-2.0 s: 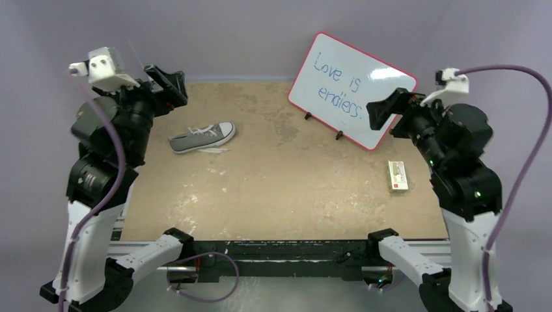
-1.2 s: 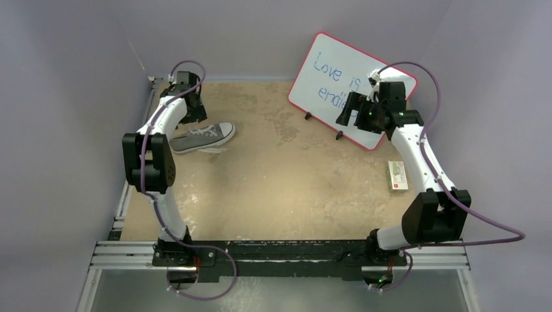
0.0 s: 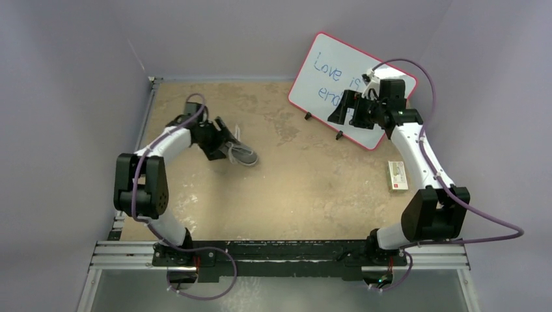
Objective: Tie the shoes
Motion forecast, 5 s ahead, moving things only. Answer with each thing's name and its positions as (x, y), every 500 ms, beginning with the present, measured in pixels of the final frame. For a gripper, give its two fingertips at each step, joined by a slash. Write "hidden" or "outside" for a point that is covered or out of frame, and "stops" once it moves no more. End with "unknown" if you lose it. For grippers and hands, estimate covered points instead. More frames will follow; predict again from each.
gray sneaker with white laces: (233, 150) (230, 145) (229, 144) (230, 144) (234, 141) (225, 138) (262, 160) (274, 163) stops
robot's left gripper: (226, 155)/(239, 143) (211, 145)/(227, 133) (208, 151)/(221, 137) (206, 152)/(221, 140) (205, 150)/(220, 138) (187, 117)/(204, 104) (186, 123)/(205, 112) (225, 155)/(241, 147) (232, 176)/(250, 170) (220, 167)/(240, 161) (191, 147)/(211, 135)
robot's right gripper: (329, 119)/(349, 122) (287, 136)/(304, 130) (262, 123)/(272, 111) (251, 131)/(256, 124) (256, 124)/(256, 124) (250, 119)/(250, 119) (291, 155)/(291, 155) (290, 167)/(305, 168) (287, 172)/(306, 166) (284, 175)/(301, 165) (251, 190)/(253, 174)

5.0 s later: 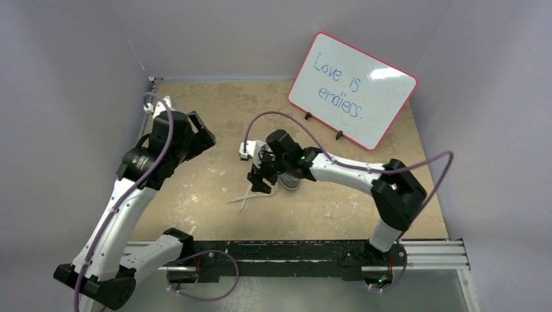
robot's left gripper: (193, 147)/(213, 136) (183, 155)/(204, 143) (185, 155)/(209, 143) (235, 164)/(248, 162) (252, 165)/(262, 171) (267, 161)/(268, 161) (274, 155)/(274, 156) (273, 158)/(274, 158) (273, 156)/(275, 157) (272, 154)/(276, 156) (276, 153)/(277, 153)
robot's right gripper: (252, 189)/(255, 173) (248, 201)/(248, 188) (253, 176)/(253, 176) (270, 147)/(270, 147) (274, 145)/(274, 145) (278, 139)/(278, 139) (275, 126)/(275, 126) (266, 122)/(266, 122) (265, 115)/(265, 115) stops

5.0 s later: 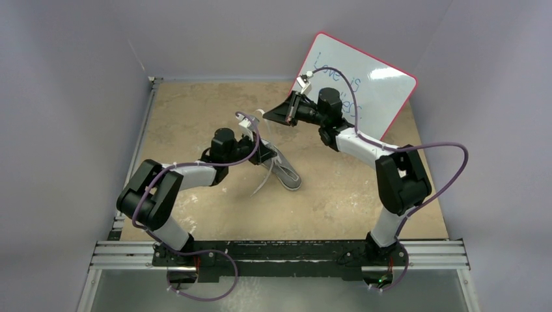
robot's right gripper: (264, 115)/(264, 115) (270, 126)/(270, 126) (273, 148)/(273, 148) (275, 159)/(275, 159) (289, 146)/(291, 147) (290, 150)/(296, 142) (285, 161)/(286, 149) (278, 160)/(278, 151) (272, 158)/(273, 147) (270, 152)/(270, 152) (267, 144)/(267, 144)

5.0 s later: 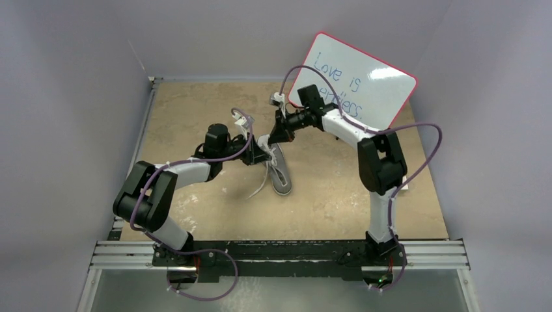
robot's right gripper: (267, 143)/(267, 143) (273, 162)/(273, 162) (272, 165)/(272, 165) (272, 165)/(272, 165) (271, 162)/(271, 162) (275, 164)/(276, 160) (274, 164)/(279, 157) (270, 164)/(272, 161) (276, 158)/(276, 158) (277, 166)/(277, 166) (281, 165)/(281, 162)

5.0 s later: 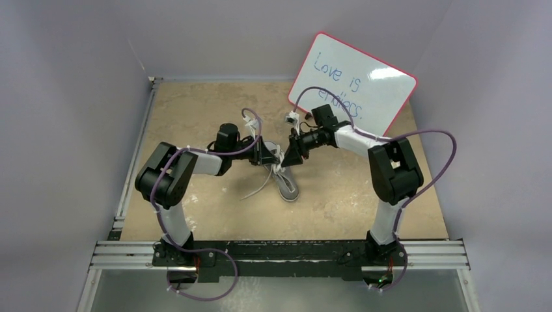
robot's left gripper: (279, 161)/(279, 161) (279, 162)/(279, 162) (279, 162)/(279, 162) (279, 162)/(279, 162) (271, 159)/(276, 160) (258, 174)/(266, 177) (265, 178)/(269, 180) (254, 184)/(255, 184) (235, 180)/(235, 180) (224, 182)/(225, 181) (218, 166)/(233, 164)
robot's right gripper: (281, 165)/(282, 160) (281, 164)/(280, 148) (276, 177)/(272, 166) (277, 171)/(276, 168) (276, 176)/(276, 176) (278, 165)/(278, 165) (280, 166)/(280, 166) (292, 164)/(292, 164) (338, 153)/(338, 153) (350, 166)/(350, 166) (334, 155)/(334, 155)

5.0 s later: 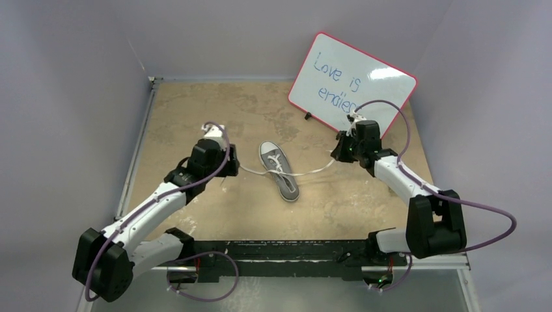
robot's left gripper: (222, 163)/(238, 164) (254, 172)/(261, 180) (267, 167)/(270, 170) (269, 166)/(269, 166) (269, 158)/(270, 158) (275, 157)/(275, 158) (281, 159)/(281, 160) (275, 166)/(276, 167) (274, 168)/(274, 169) (276, 171)/(277, 171) (283, 168)/(284, 169)
robot's right gripper: (333, 154)/(333, 154) (330, 152)/(330, 152) (328, 150)/(328, 150) (322, 156)/(322, 156) (321, 150)/(321, 150) (317, 139)/(317, 139) (292, 116)/(292, 116) (245, 152)/(245, 152) (249, 173)/(249, 173) (259, 152)/(267, 154) (290, 165)/(299, 156)

